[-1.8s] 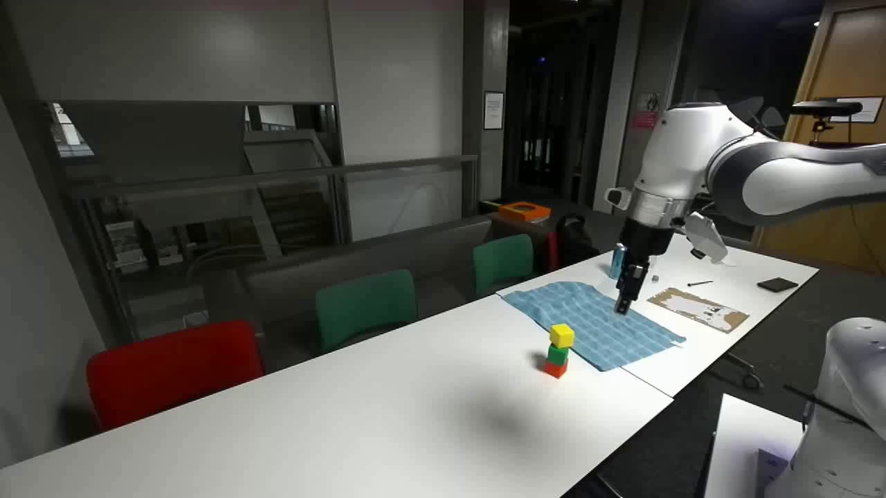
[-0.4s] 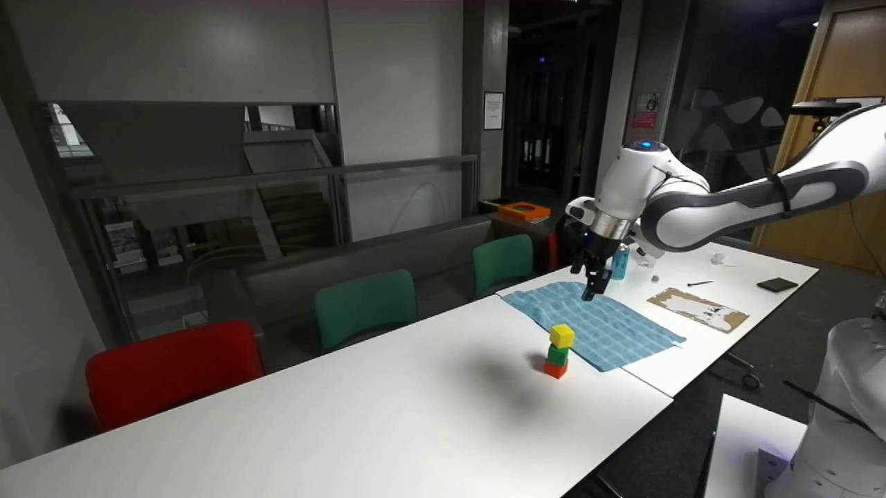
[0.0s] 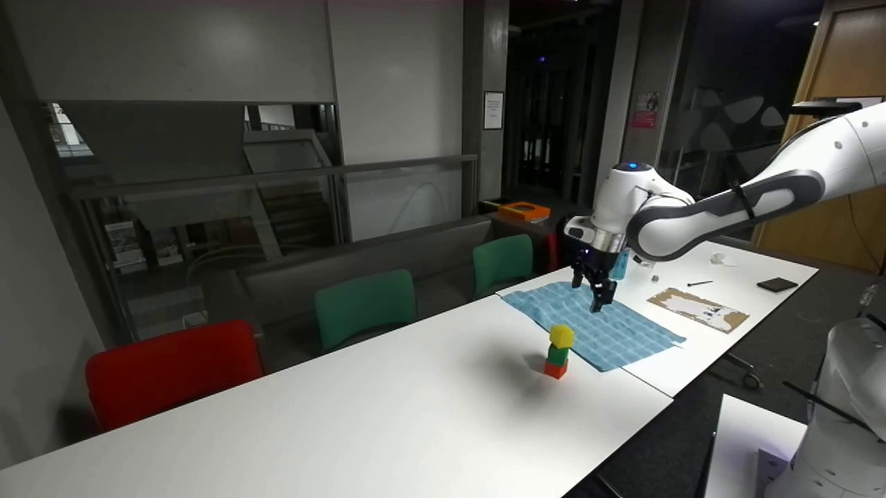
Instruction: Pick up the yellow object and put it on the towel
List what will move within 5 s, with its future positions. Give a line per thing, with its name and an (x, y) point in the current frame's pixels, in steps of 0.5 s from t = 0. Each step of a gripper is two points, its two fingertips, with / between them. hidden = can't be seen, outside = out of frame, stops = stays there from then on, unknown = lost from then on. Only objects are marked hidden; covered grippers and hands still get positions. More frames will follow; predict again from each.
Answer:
gripper: (575, 287)/(592, 310) (582, 299)/(599, 319) (581, 300)/(599, 320) (568, 301)/(587, 319) (561, 307)/(579, 324) (564, 317)/(583, 332) (558, 317)/(577, 332) (553, 318)/(572, 333) (555, 320)/(575, 335) (558, 324)/(579, 338) (557, 327)/(578, 342)

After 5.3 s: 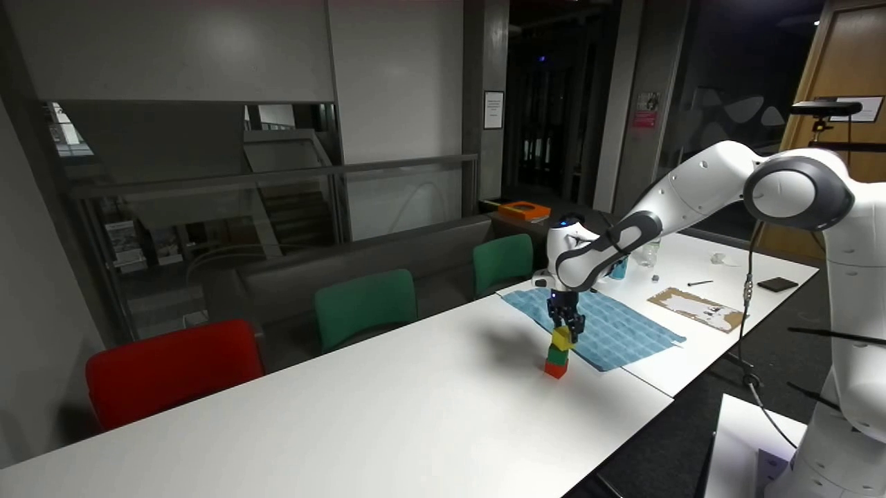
yellow cube: (562, 338) (565, 336) (572, 327) (578, 318) (574, 314) (572, 307) (580, 302) (591, 307) (591, 311) stops
gripper: (558, 332)/(573, 342) (561, 331)/(571, 340) (577, 323)/(585, 331) (579, 313)/(582, 319) (578, 312)/(578, 317) (572, 303)/(567, 307) (586, 298)/(577, 300) (600, 306)/(588, 308) (598, 309)/(586, 311) (595, 311)/(584, 313) (595, 315)/(584, 318)

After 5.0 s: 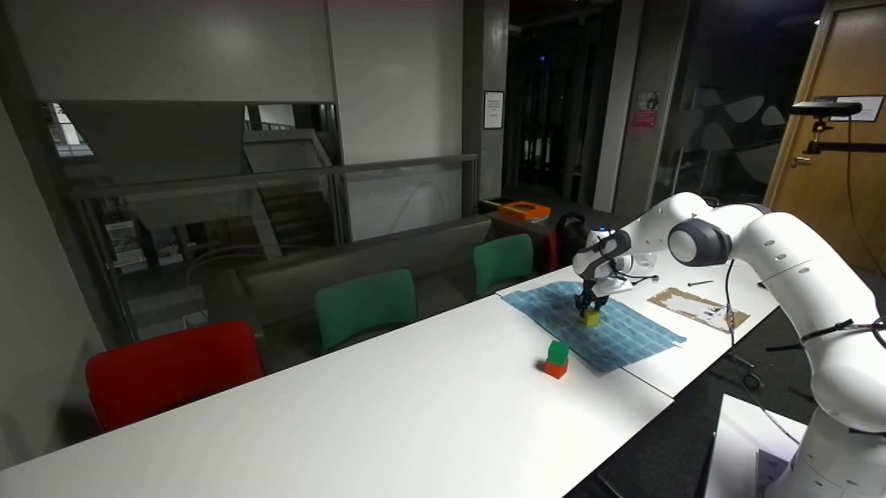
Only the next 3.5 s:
gripper: (595, 315)/(584, 318) (598, 311)/(579, 316) (595, 300)/(576, 304) (582, 286)/(563, 287) (580, 310)/(564, 313) (595, 323)/(581, 330) (594, 318)/(582, 326) (590, 315)/(577, 323)

